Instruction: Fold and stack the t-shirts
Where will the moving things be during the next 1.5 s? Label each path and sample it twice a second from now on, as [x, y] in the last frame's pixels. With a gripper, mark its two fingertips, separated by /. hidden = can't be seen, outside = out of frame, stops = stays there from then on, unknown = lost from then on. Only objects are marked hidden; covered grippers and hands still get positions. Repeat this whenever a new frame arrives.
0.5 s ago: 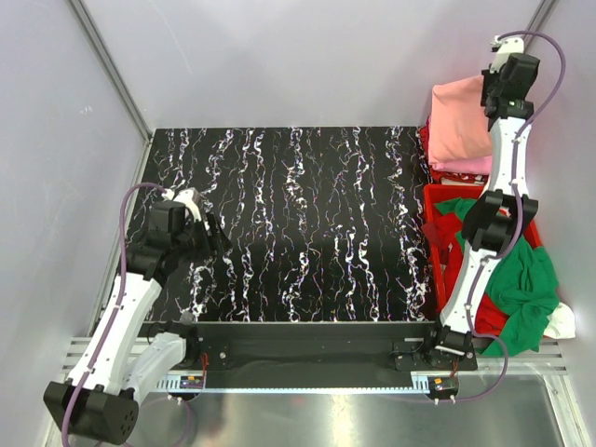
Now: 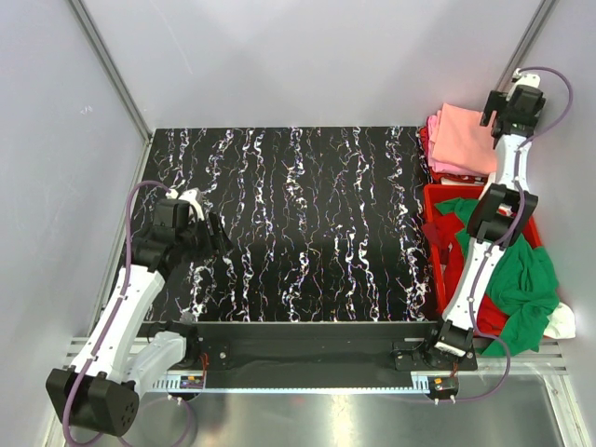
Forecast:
robot's left gripper: [210, 251]/[232, 246] [209, 249]/[231, 244] [198, 241]/[223, 237] [195, 239]/[222, 236]
robot's right gripper: [491, 116]/[522, 121] [460, 68]/[495, 81] [420, 209]/[445, 229] [470, 214]/[498, 240]

